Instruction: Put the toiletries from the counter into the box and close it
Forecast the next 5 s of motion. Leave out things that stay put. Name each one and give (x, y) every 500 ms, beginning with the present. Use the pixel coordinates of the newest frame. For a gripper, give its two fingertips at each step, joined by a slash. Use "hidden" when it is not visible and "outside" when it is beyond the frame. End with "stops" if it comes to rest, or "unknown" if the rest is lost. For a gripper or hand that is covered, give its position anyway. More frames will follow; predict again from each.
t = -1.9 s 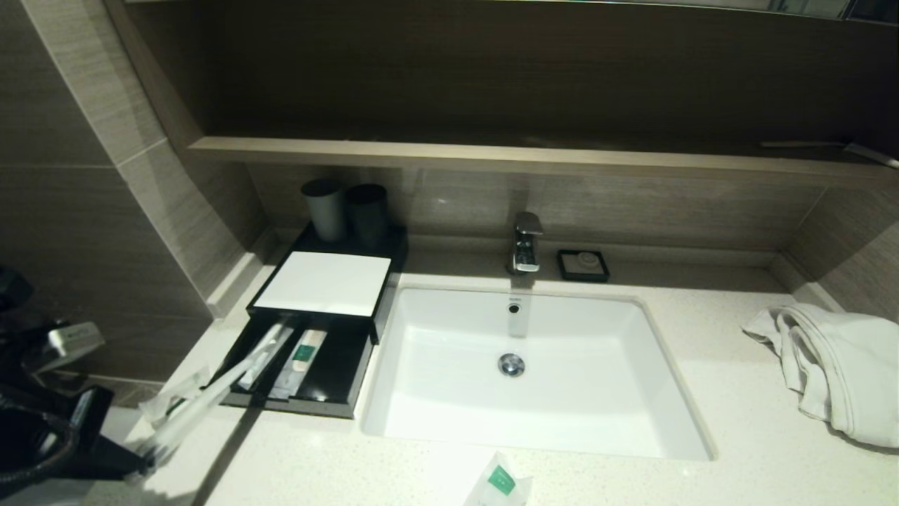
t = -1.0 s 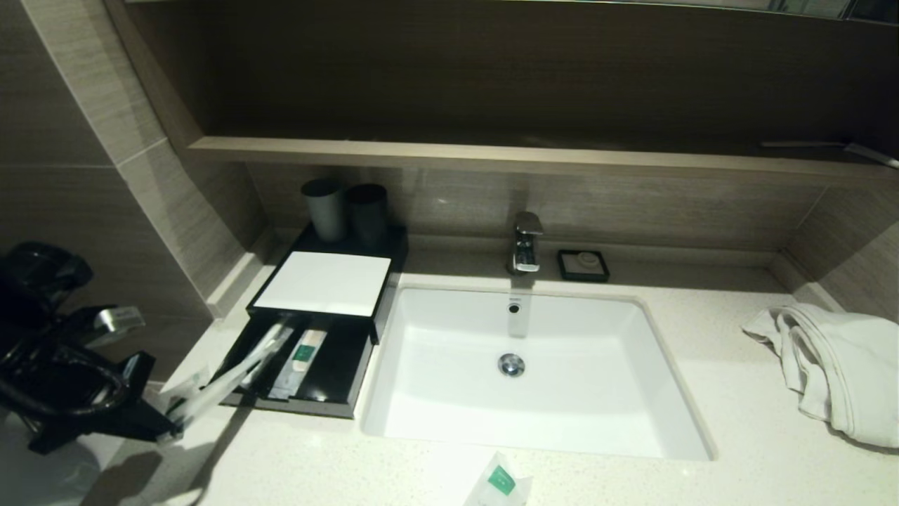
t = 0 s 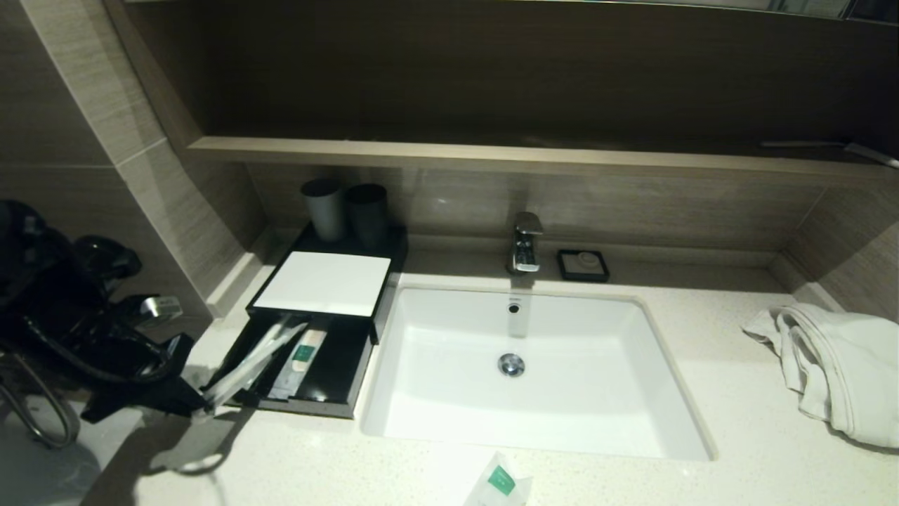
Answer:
long wrapped toothbrush packet: (251, 371) (256, 368) (260, 365) (264, 364) (267, 364) (268, 361) (270, 360) (272, 359) (274, 358) stops
robot's left gripper: (202, 417)/(203, 416) (212, 411)/(214, 410) (219, 408)/(221, 407) (224, 408)/(226, 408) (230, 407)/(232, 406) (234, 401)/(236, 400) (237, 396)/(239, 395) (246, 393)/(247, 392) (249, 389)/(250, 388) (252, 384)/(254, 383) (252, 381)/(260, 377)

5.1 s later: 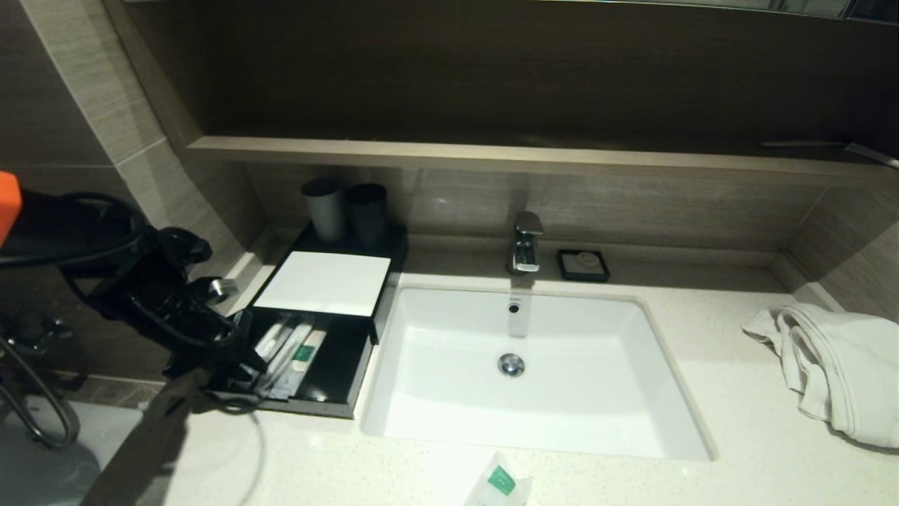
robot's left gripper: (249, 381)/(263, 375) (236, 383)/(278, 363) (240, 374)/(291, 347) (218, 356)/(277, 329) (156, 349)/(184, 338) (113, 358)/(115, 357) (109, 386)/(111, 386) (112, 403)/(131, 396) (110, 408)/(167, 390) (118, 413)/(187, 391) (127, 414)/(199, 392)

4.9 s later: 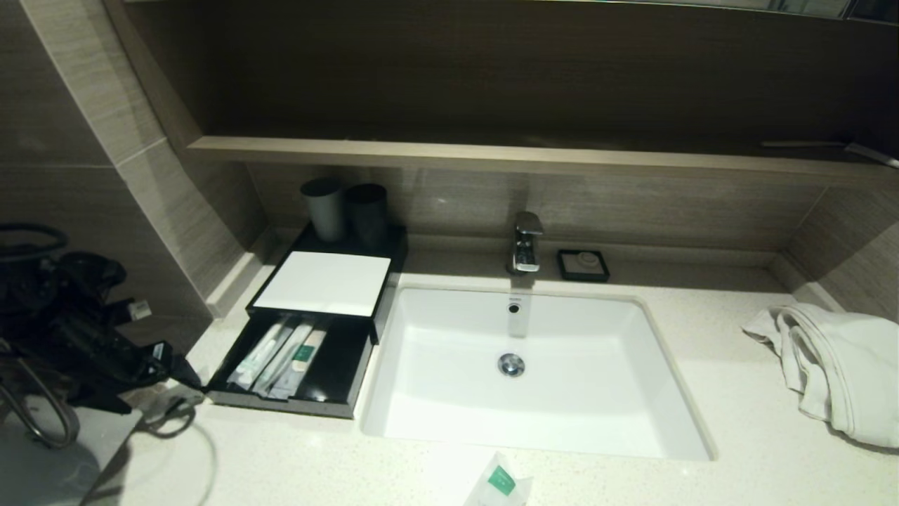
small translucent toiletry packet: (173, 401) (173, 401) (173, 401) (173, 399) (174, 394) (193, 374) (234, 337) (274, 305) (292, 323) (310, 342) (323, 352)
robot's left gripper: (127, 413)/(198, 391) (129, 412)/(201, 390) (130, 413)/(203, 391) (141, 410)/(195, 394) (167, 401)/(168, 401) (163, 386)/(164, 385) (205, 348)/(207, 348) (269, 317)/(270, 317) (302, 337)/(303, 337) (308, 358)/(309, 358) (315, 369)/(316, 369)

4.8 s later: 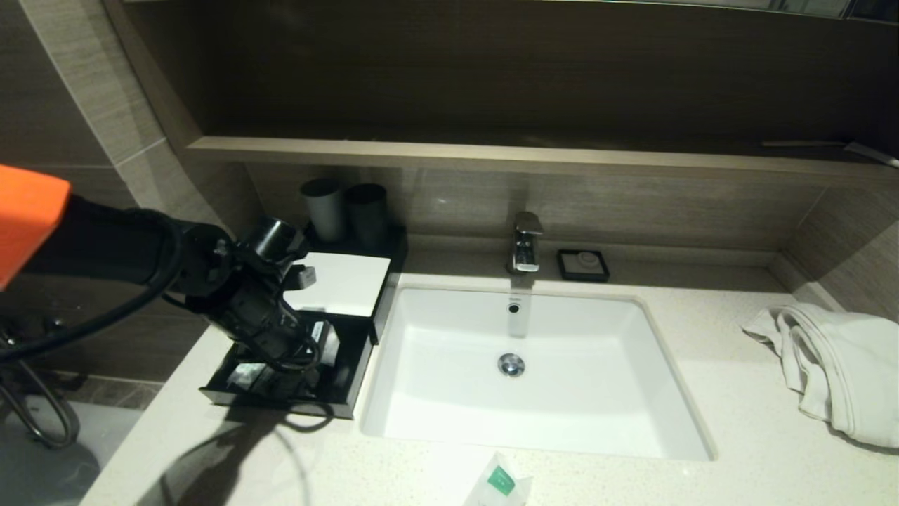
small translucent toiletry packet: (320, 353) (328, 350) (336, 348) (340, 346) (340, 340) (335, 335) (332, 336) (329, 338) (327, 339) hidden hidden
robot's left gripper: (310, 366)/(312, 366) (322, 365)/(324, 365) (331, 355)/(332, 355) (336, 351)/(337, 351) (341, 341)/(342, 341) (340, 337)/(348, 338) (320, 339)/(359, 340) (290, 336)/(345, 338) (265, 320)/(331, 321) (289, 315)/(309, 316) (346, 335)/(348, 335)

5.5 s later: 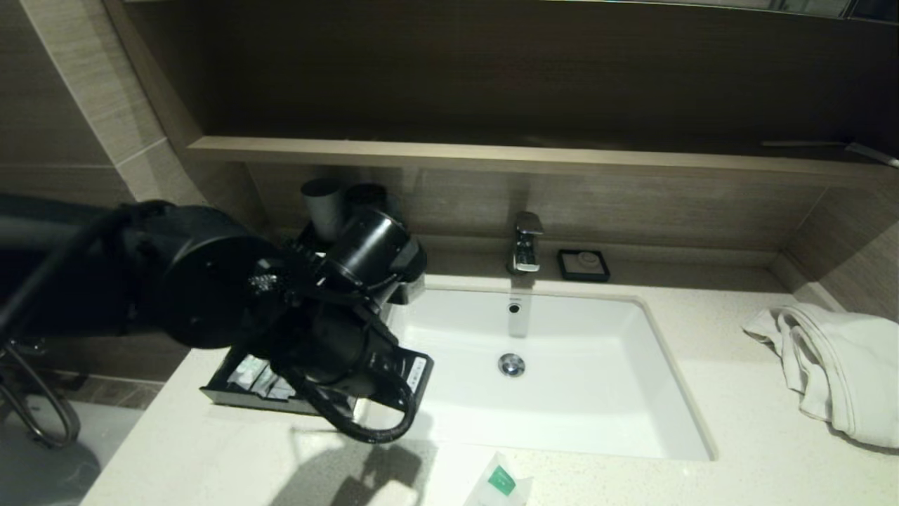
robot's left gripper: (405, 389)/(407, 390) (440, 429)/(442, 431) (452, 442)/(453, 444) (468, 451)/(469, 453) (482, 472)/(483, 474) (493, 485)/(494, 487) (498, 484)/(499, 486) (487, 459)/outside (473, 453)/outside (473, 454)/outside (473, 456)/outside

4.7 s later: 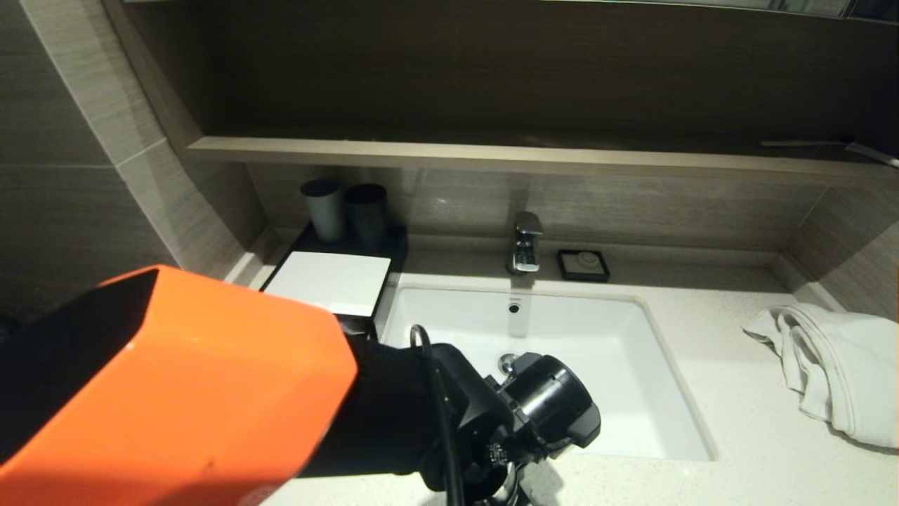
small packet with green label: hidden hidden hidden hidden hidden hidden hidden (426, 365) (393, 341) (350, 325) (317, 350)
robot's left gripper: (473, 455)/outside (473, 457)/outside (472, 459)/outside (477, 473)/outside (492, 498)/(493, 500) (489, 476)/(490, 478) (481, 429)/(482, 430) (440, 373)/(442, 374) (391, 327)/(392, 328) (347, 310)/(348, 310) (314, 337)/(315, 338)

